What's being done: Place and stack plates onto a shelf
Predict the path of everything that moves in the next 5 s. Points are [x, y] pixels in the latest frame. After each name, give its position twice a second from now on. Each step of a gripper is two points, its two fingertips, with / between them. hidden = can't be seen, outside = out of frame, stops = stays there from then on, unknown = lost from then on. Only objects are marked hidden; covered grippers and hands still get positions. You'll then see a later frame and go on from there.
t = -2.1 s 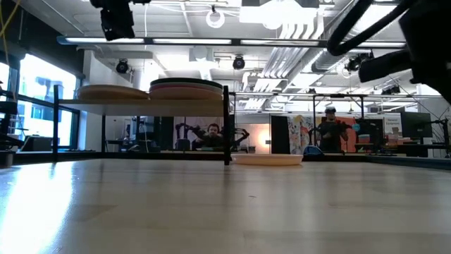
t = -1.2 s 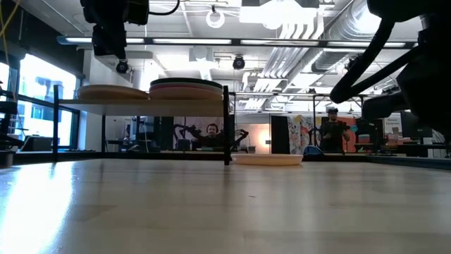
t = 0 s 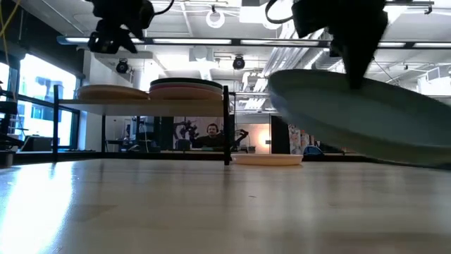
pale green plate: [381, 117] [306, 97] [269, 91] [258, 88] [242, 85] [222, 85] [203, 85] [191, 62] [171, 54] [149, 59] [129, 62]
robot's left gripper: [135, 52]/[141, 42] [168, 59]/[174, 48] [196, 75]/[202, 65] [203, 88]/[210, 78] [205, 86]/[206, 84] [203, 87]/[204, 87] [179, 90]/[179, 89] [163, 64]/[163, 63] [146, 55]/[146, 54] [119, 63]/[120, 63] [97, 61]/[98, 61]
robot's right gripper: [354, 89]/[354, 89] [320, 84]/[320, 84] [304, 85]/[304, 85] [300, 84]/[300, 84] [292, 81]/[292, 81] [290, 75]/[292, 77] [280, 67]/[291, 78] [276, 77]/[284, 86] [276, 81]/[280, 89] [276, 88]/[278, 93] [277, 89]/[277, 94]

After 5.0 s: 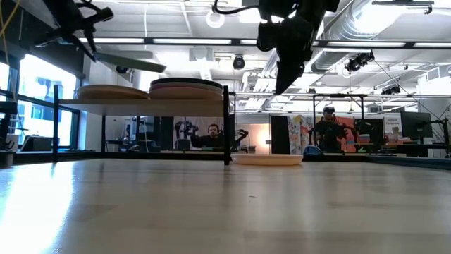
pale green plate: [129, 62] [115, 71] [116, 80] [116, 81] [115, 84] [113, 87] stops
robot's left gripper: [97, 61]/[98, 61] [82, 66]/[83, 65] [86, 76]/[87, 75] [86, 78]/[90, 77] [73, 79]/[82, 77] [73, 78]/[82, 76] [70, 83]/[79, 82] [72, 80]/[81, 78] [77, 66]/[84, 62] [100, 42]/[105, 36] [132, 28]/[135, 21]
robot's right gripper: [277, 89]/[277, 94] [281, 92]/[282, 97] [282, 93]/[283, 97] [282, 93]/[283, 97] [282, 93]/[283, 97] [279, 92]/[280, 96] [278, 91]/[280, 96] [277, 93]/[280, 97] [275, 96]/[276, 97] [274, 122]/[272, 121] [283, 144]/[278, 141]

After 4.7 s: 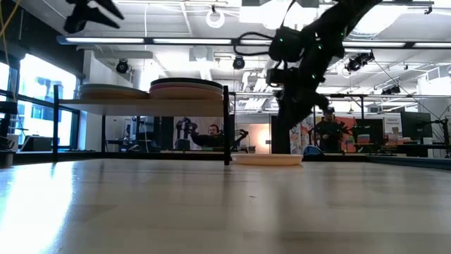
peach plate: [267, 159] [267, 159] [267, 159] [273, 159] [296, 154] [305, 123] [274, 71] [247, 24] [238, 4] [240, 0] [239, 0]
robot's left gripper: [120, 28]/[123, 21] [139, 31]/[142, 24] [155, 37]/[158, 29] [172, 45]/[175, 37] [172, 36]/[175, 26] [170, 27]/[170, 17] [170, 20]/[165, 11] outside outside outside outside
robot's right gripper: [280, 134]/[276, 132] [284, 153]/[279, 150] [286, 167]/[282, 163] [288, 168]/[288, 167] [303, 158]/[303, 158] [309, 109]/[309, 109] [297, 30]/[297, 30] outside outside outside outside

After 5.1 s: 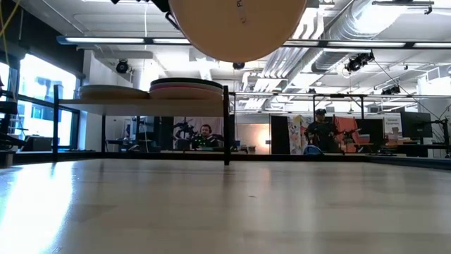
peach plate: [238, 0] [232, 1] [229, 1] [229, 11] [225, 20] [207, 25] [184, 30] [142, 30] [113, 47] [115, 61] [117, 75]
robot's left gripper: outside outside outside outside outside [195, 5]/[195, 4] outside [135, 1]/[135, 0] [111, 34]/[111, 34] [109, 52]/[108, 52] [111, 69]/[110, 69]
robot's right gripper: outside outside outside outside outside outside outside/[268, 7] [272, 16]/[271, 24] [272, 17]/[271, 26] [271, 25]/[271, 33] [271, 23]/[271, 31]

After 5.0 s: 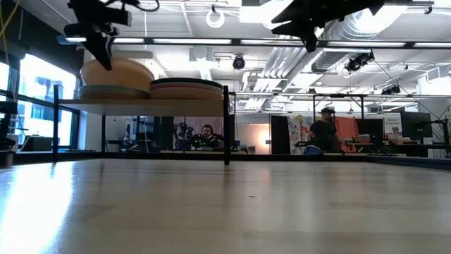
peach plate: [117, 75] [116, 82] [116, 85] [115, 82] [114, 84] [114, 87] stops
robot's left gripper: [111, 69]/[110, 69] [112, 80]/[112, 81] [113, 85]/[112, 86] [113, 83]/[112, 84] [119, 74]/[118, 74] [120, 74]/[119, 72] [117, 80]/[117, 80] [120, 77]/[120, 75] [155, 24]/[155, 16] [171, 6]/outside [160, 27]/[154, 17]
robot's right gripper: [271, 23]/[271, 31] [273, 27]/[273, 36] [273, 28]/[274, 37] [275, 31]/[275, 40] [275, 32]/[276, 40] [275, 32]/[276, 40] [275, 31]/[276, 39] [275, 31]/[276, 39] [279, 41]/[281, 49] [281, 58]/[284, 63] [296, 72]/[298, 78]

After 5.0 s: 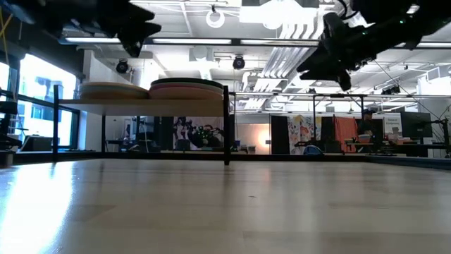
robot's left gripper: [160, 27]/[154, 17] [136, 50]/[128, 41] [127, 65]/[117, 58] [127, 65]/[118, 57] [123, 82]/[116, 71] [124, 101]/[120, 92] [123, 92]/[117, 82] [116, 55]/[108, 44] [112, 46]/[103, 33] [111, 41]/[102, 29] [110, 38]/[100, 25]
robot's right gripper: [296, 72]/[298, 78] [307, 77]/[309, 84] [314, 92]/[316, 99] [327, 111]/[327, 117] [332, 118]/[331, 122] [335, 122]/[334, 126] [338, 113]/[338, 118] [345, 60]/[343, 67] [353, 41]/[350, 49] [351, 59]/[347, 68] [351, 60]/[347, 69]

